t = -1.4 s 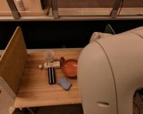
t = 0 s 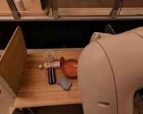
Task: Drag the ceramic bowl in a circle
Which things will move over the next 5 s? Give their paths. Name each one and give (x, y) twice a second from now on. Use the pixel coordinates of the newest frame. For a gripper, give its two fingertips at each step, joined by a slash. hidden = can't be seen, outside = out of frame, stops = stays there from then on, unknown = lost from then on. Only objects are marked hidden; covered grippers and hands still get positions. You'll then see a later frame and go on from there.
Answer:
orange ceramic bowl: (71, 68) (71, 68) hidden hidden hidden (71, 68) (72, 68) (70, 68) (74, 68) (75, 66) (68, 67)
robot's right gripper: (92, 59)/(80, 65) (92, 59)/(80, 65) (91, 60)/(79, 67) (87, 62)/(77, 69) (87, 62)/(76, 69) (83, 65)/(73, 71) (81, 68)/(73, 73) (78, 70)/(76, 71) (82, 68)/(82, 68) (83, 61)/(83, 62) (75, 64)/(75, 64)

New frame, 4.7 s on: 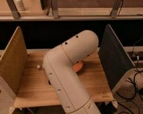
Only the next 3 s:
orange ceramic bowl: (74, 65) (69, 69) (73, 71) (76, 70) (71, 65) (67, 69) (69, 68)
robot's right gripper: (81, 61)/(80, 61) (74, 66)/(73, 67) (81, 68)/(80, 68) (86, 66)/(86, 66) (78, 61)/(78, 62) (74, 64)/(74, 65) (79, 61)/(73, 66)

